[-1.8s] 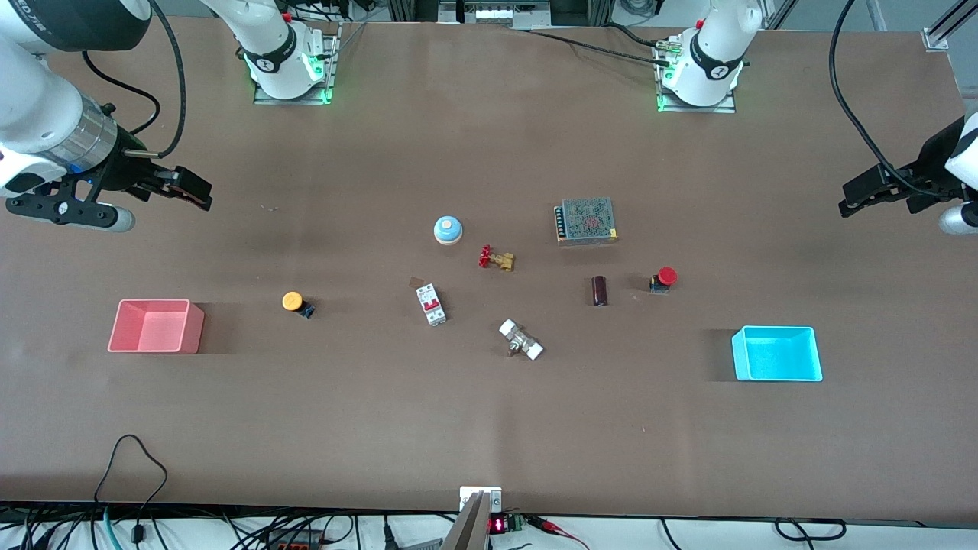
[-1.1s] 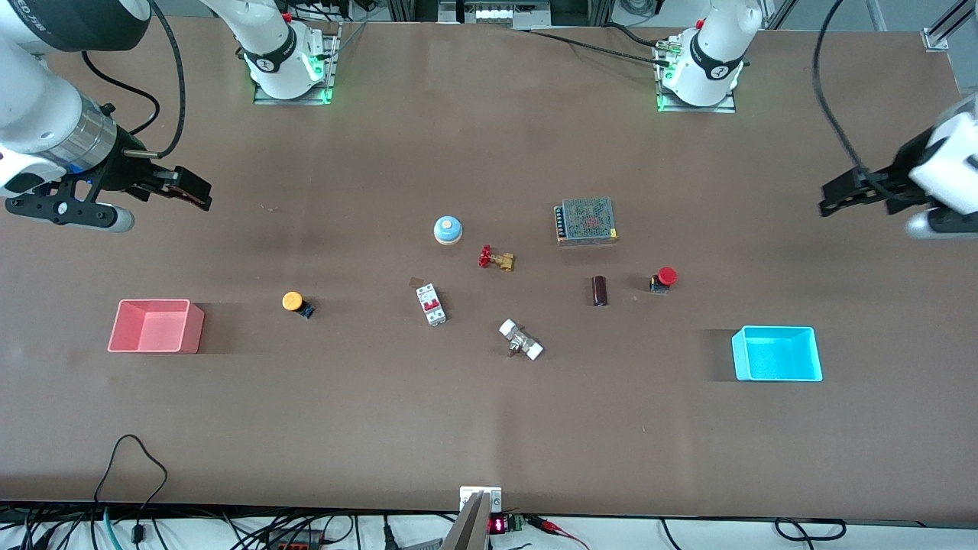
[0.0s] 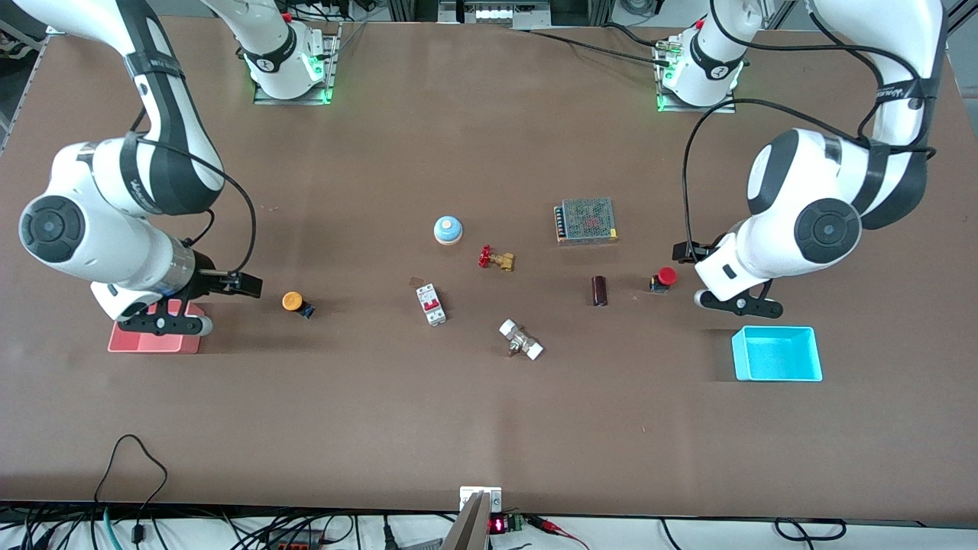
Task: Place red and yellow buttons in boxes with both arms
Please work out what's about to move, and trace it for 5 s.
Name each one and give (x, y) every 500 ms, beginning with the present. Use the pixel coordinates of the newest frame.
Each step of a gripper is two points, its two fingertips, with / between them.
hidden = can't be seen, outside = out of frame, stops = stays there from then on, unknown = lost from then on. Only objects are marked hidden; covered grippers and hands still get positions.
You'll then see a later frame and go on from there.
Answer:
red push button: (663, 280) (663, 280) (663, 280) (663, 280) (663, 280) (663, 280) (663, 280) (676, 285) (730, 298) (779, 319) (790, 336)
robot's left gripper: (681, 258)/(728, 266) (659, 263)/(700, 268) (651, 273)/(690, 276) (645, 276)/(683, 276) (640, 277)/(678, 276) (638, 275)/(670, 275) (642, 277)/(665, 277) (647, 280)/(664, 280) (719, 296)/(738, 297) (755, 315)/(774, 314) (775, 332)/(794, 331)
robot's right gripper: (209, 290)/(256, 292) (229, 312)/(273, 314) (255, 312)/(297, 314) (261, 308)/(302, 309) (264, 307)/(305, 306) (265, 306)/(306, 305) (265, 306)/(306, 305) (269, 305)/(309, 304) (277, 305)/(306, 305) stops

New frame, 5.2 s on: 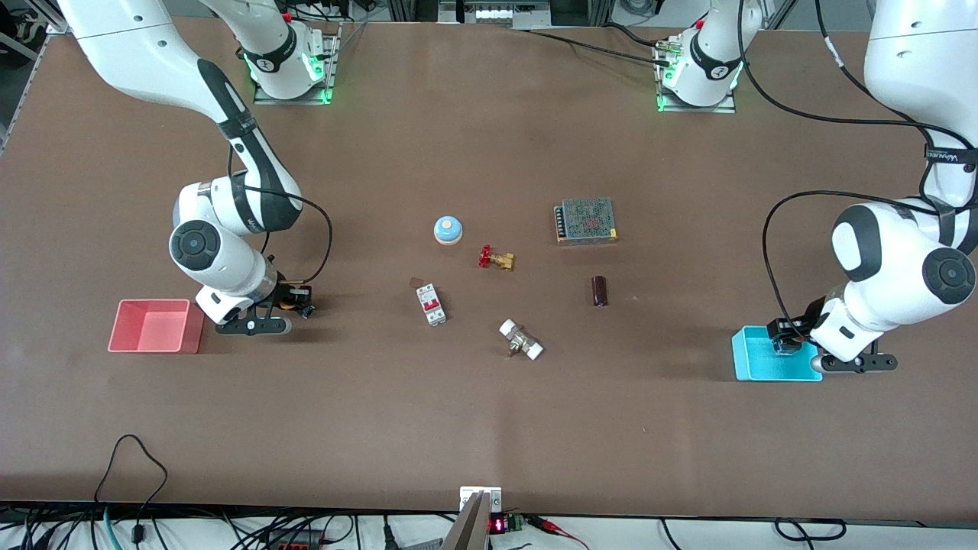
yellow push button: (298, 304) (275, 306) (210, 300) (150, 301) (127, 321) (134, 325) (149, 324) (156, 322) stops
robot's left gripper: (773, 338)/(791, 337) (771, 351)/(790, 352) (759, 346)/(777, 347) (757, 346)/(784, 347) (755, 347)/(794, 349) (779, 345)/(826, 349) (801, 298)/(853, 300) (819, 246)/(874, 246) (821, 212)/(878, 214) (831, 205)/(889, 204) (831, 197)/(891, 197)
robot's right gripper: (283, 306)/(302, 305) (271, 311)/(290, 310) (188, 302)/(210, 298) (126, 299)/(149, 293) (108, 327)/(130, 320) (115, 332)/(137, 325) (132, 331)/(153, 323) (139, 328)/(159, 320) (144, 326)/(164, 318) (145, 326)/(168, 317) (139, 328)/(172, 314)

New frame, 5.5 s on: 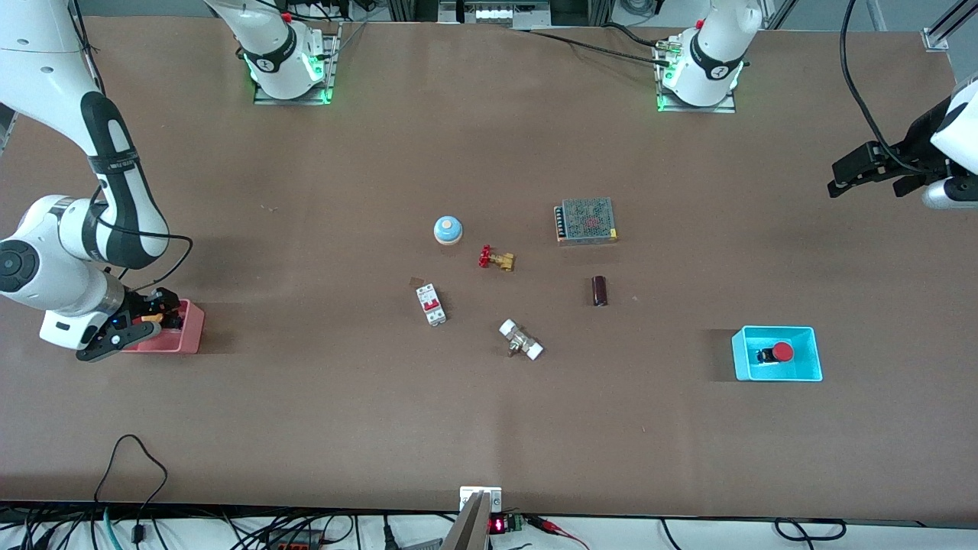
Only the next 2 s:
robot's right gripper: (134, 330)/(173, 313) (128, 324)/(168, 307) (101, 300)/(151, 284) (79, 232)/(140, 230) (64, 201)/(127, 200)

